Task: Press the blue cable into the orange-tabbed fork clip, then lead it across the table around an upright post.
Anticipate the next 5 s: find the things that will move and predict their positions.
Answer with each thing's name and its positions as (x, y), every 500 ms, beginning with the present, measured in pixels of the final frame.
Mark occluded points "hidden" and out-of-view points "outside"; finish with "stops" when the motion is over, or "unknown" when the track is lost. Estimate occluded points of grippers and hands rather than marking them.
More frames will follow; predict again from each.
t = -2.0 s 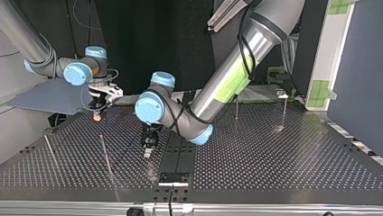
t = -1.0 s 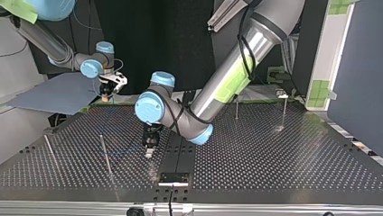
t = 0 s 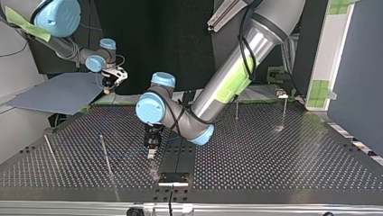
blue cable: (162, 143) (161, 140) (161, 138) (162, 136) (163, 132) (164, 127) (165, 128) (165, 129) (164, 126) (162, 124) (160, 128)
robot's left gripper: (151, 152) (151, 151) (150, 145) (152, 143) (151, 134) (156, 130) (159, 134) (158, 134) (147, 130) (131, 129) (112, 140)

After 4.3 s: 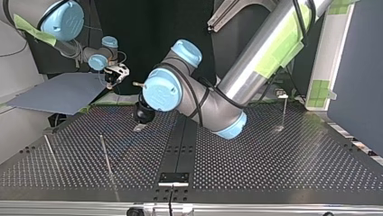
robot's left gripper: (138, 124) (118, 141) (106, 136) (121, 136) (131, 135) (134, 135) (134, 134) (139, 134) (147, 140) (163, 144) (174, 140)

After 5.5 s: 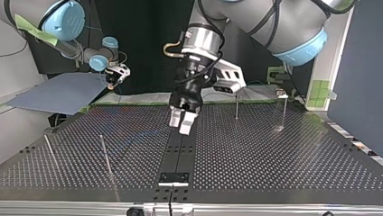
blue cable: (166, 127) (166, 127) (166, 126) (166, 126) (166, 126) (166, 126) (166, 125) (166, 123) (167, 119) stops
robot's left gripper: (180, 129) (185, 115) (190, 95) (198, 78) (206, 62) (206, 50) (206, 48) (203, 51) (205, 54) (210, 52) (210, 52)
robot's right gripper: (113, 85) (113, 85) (114, 86) (114, 86) (115, 86) (115, 86) (116, 87) (116, 90) (113, 94) stops

